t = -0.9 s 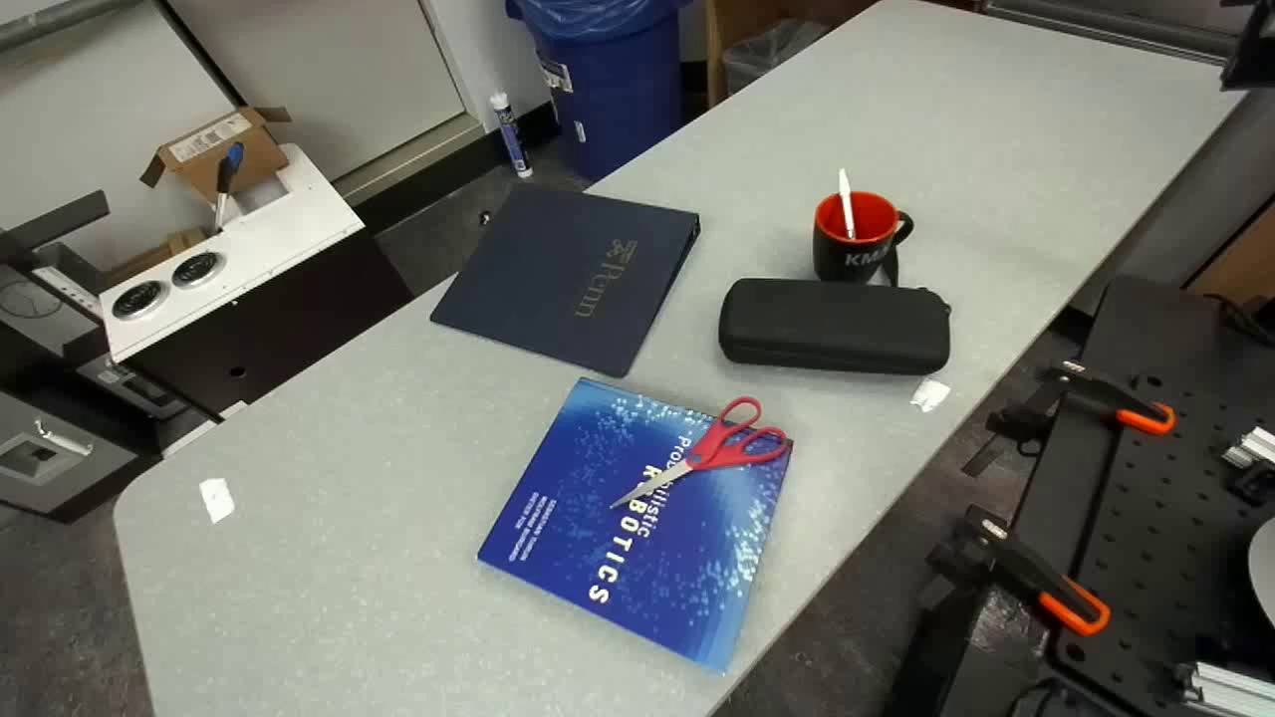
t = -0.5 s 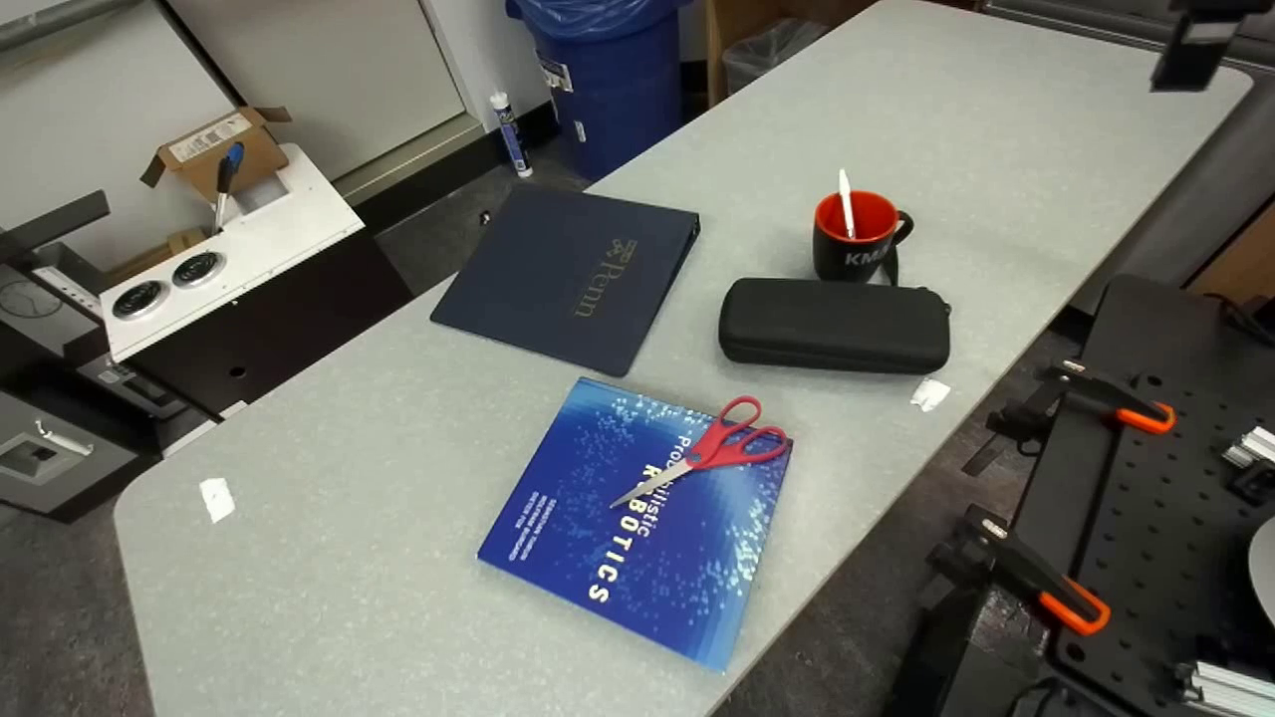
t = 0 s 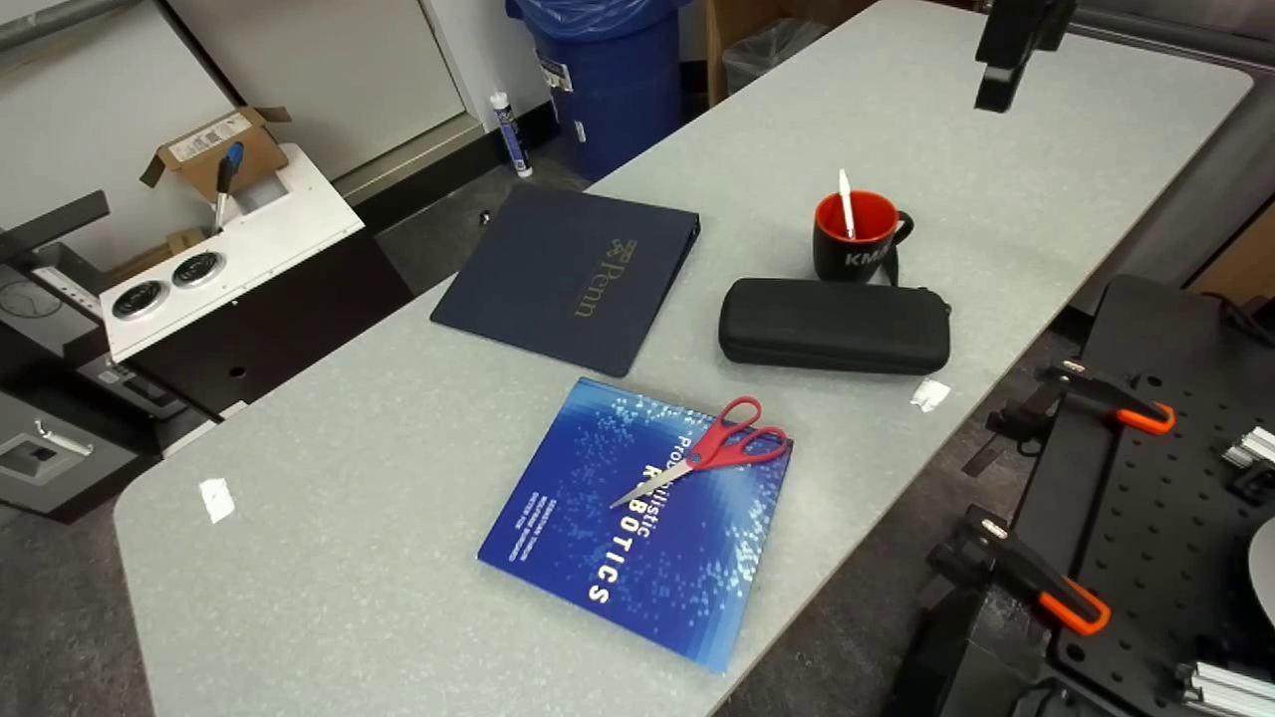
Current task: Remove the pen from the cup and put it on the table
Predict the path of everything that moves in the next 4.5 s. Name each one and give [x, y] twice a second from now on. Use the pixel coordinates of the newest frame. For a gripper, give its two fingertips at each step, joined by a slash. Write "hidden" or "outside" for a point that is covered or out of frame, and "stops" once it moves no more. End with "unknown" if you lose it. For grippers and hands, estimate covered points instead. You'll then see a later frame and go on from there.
white pen: [849, 219] [849, 219] [849, 219] [849, 219] [848, 220] [845, 219] [849, 176] [846, 76] [802, 143] [780, 198]
gripper: [1043, 43]/[997, 100] [1028, 47]/[978, 102] [954, 104]/[890, 149] [882, 152]/[817, 189] [853, 176]/[804, 204] [838, 187]/[826, 194] [840, 134]/[833, 136] [853, 15]/[844, 16] [805, 93]/[798, 93] [786, 161]/[776, 162]

